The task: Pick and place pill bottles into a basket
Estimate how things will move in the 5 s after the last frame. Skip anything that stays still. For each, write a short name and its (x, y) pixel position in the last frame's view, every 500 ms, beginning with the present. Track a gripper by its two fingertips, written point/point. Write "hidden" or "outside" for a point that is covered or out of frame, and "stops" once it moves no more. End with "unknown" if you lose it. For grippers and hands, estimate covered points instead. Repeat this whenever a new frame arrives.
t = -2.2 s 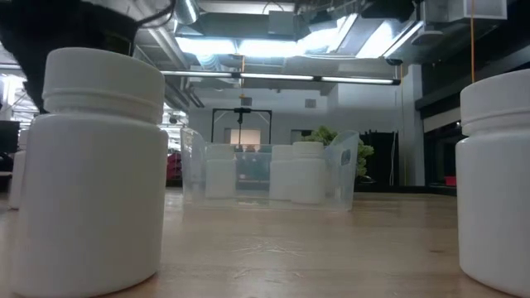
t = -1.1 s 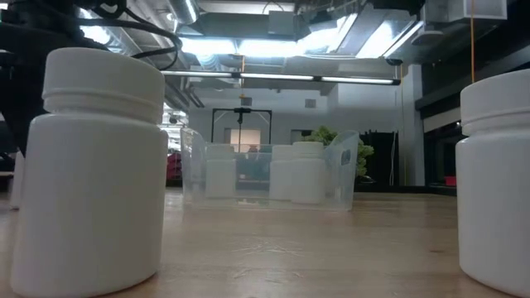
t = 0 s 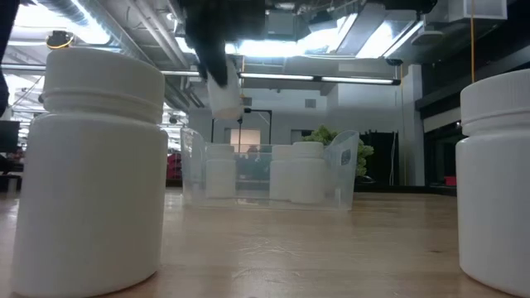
white pill bottle: (224, 88) (225, 122) (204, 150) (202, 163) (201, 171) stops
white pill bottle: (285, 172) (285, 172) (283, 172) (277, 172) stops
white pill bottle: (308, 172) (308, 172) (306, 172) (297, 172) (291, 172) stops
clear plastic basket: (269, 172) (269, 172) (266, 172) (255, 172) (248, 172) stops
robot's left gripper: (224, 98)/(222, 85) (226, 130)/(222, 117) (204, 154)/(197, 146) (203, 164)/(196, 161) (206, 160)/(196, 150) (211, 81)/(201, 82) outside/(199, 7) outside/(145, 6) (111, 5)/(127, 10) (120, 6)/(132, 8) (124, 3)/(136, 4)
robot's right gripper: outside/(384, 7) outside/(396, 5) outside/(396, 6) outside/(396, 6) outside/(396, 6) outside/(399, 12) outside/(399, 16) outside/(345, 14) outside outside outside

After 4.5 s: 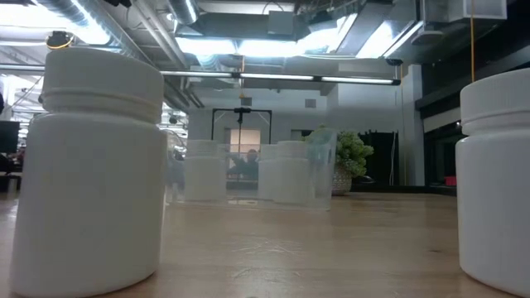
white pill bottle: (201, 171) (201, 171) (201, 171) (201, 171) (201, 171) (201, 171) (201, 171) (199, 170) (194, 170) (189, 170) (186, 170)
white pill bottle: (524, 185) (524, 185) (524, 185) (523, 185) (500, 176) (410, 135) (319, 94) (264, 79) (261, 101) (258, 124) (257, 141)
robot's left gripper: (120, 6)/(132, 8) (124, 3)/(136, 4) (128, 2)/(139, 1) (129, 2)/(139, 1) (131, 0)/outside (131, 0)/outside (130, 1)/outside (132, 3)/outside (138, 5)/(151, 4) stops
robot's right gripper: outside outside (477, 70)/outside (493, 138)/outside (502, 180)/outside (408, 54)/(443, 67) (285, 43)/(303, 55) (249, 65)/(260, 74) (249, 99)/(260, 108) (249, 127)/(262, 135) (256, 137)/(267, 143)

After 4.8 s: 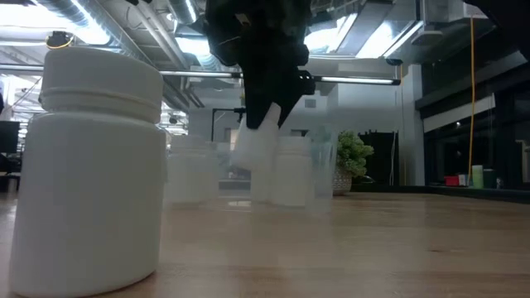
white pill bottle: (186, 170) (186, 170) (185, 170) (184, 169) (181, 169) (179, 169) (176, 169) (176, 169) (176, 169) (176, 169) (180, 169)
white pill bottle: (256, 137) (259, 147) (262, 157) (265, 163) (268, 161) (263, 165) (257, 169) stops
white pill bottle: (267, 172) (269, 176) (271, 180) stops
white pill bottle: (292, 171) (298, 172) (304, 172) (309, 172) stops
robot's right gripper: (253, 129)/(265, 137) (262, 156)/(272, 160) (257, 158)/(268, 162) (260, 158)/(270, 162) (263, 155)/(275, 162) (249, 144)/(267, 161) (237, 95)/(255, 115) (250, 115)/(265, 124) (254, 133)/(270, 139) (248, 135)/(266, 140) (259, 149)/(276, 150)

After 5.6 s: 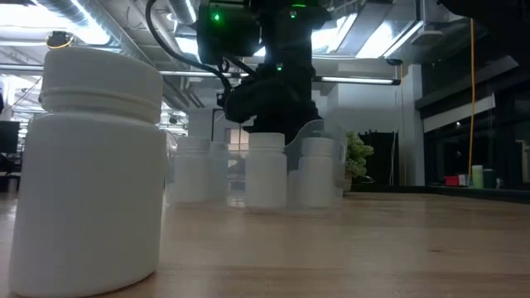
white pill bottle: (277, 185) (277, 185) (259, 139) (247, 94) (231, 51) (198, 87) hidden hidden hidden (285, 186) hidden
robot's left gripper: outside outside outside outside (150, 31)/(160, 29) (155, 13)/(165, 6) (153, 11)/(163, 4) (155, 13)/(162, 3) (157, 19)/(161, 7) (156, 20)/(160, 7) (154, 23)/(157, 11)
robot's right gripper: (276, 192)/(292, 188) (278, 190)/(287, 188) (252, 142)/(262, 143) (246, 90)/(256, 93) (229, 46)/(242, 52) (204, 25)/(216, 34) (215, 37)/(216, 38) (234, 47)/(237, 49) (271, 73)/(285, 76) (273, 81)/(288, 83) (302, 80)/(315, 80)

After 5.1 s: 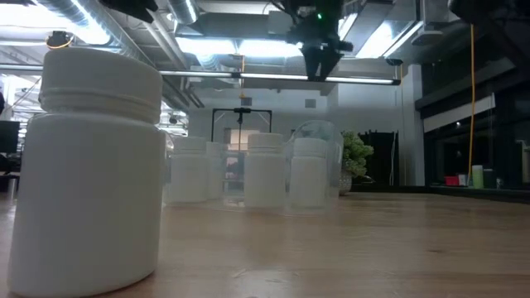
robot's left gripper: (154, 23)/(158, 12) (149, 22)/(163, 16) (139, 25)/(159, 26) (141, 35)/(158, 36) stops
robot's right gripper: (308, 82)/(319, 82) (318, 101)/(320, 102) (298, 112)/(302, 116) (286, 132)/(289, 135) (290, 158)/(292, 160) (292, 169)/(295, 168) (297, 174)/(300, 173) (298, 183)/(300, 183) (295, 183)/(297, 184) (295, 192)/(297, 192) (288, 181)/(289, 182)

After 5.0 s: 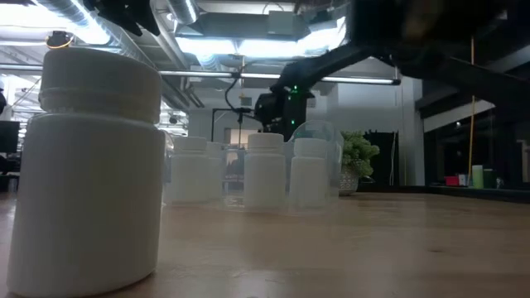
white pill bottle: hidden hidden (212, 14) (193, 7) (193, 17) (241, 60) (263, 108) (235, 80) (229, 25) (224, 2) (220, 1)
robot's left gripper: (142, 36)/(159, 36) (142, 36)/(159, 36) (143, 36)/(158, 33) (145, 12)/outside (142, 3)/outside (143, 0)/outside outside outside (191, 14)/outside (212, 15)/outside (214, 13)/outside
robot's right gripper: (288, 181)/(289, 182) (262, 119)/(264, 121) (220, 17)/(223, 26) outside outside (220, 34)/(237, 44) (245, 91)/(261, 100) (221, 61)/(235, 70) outside outside outside

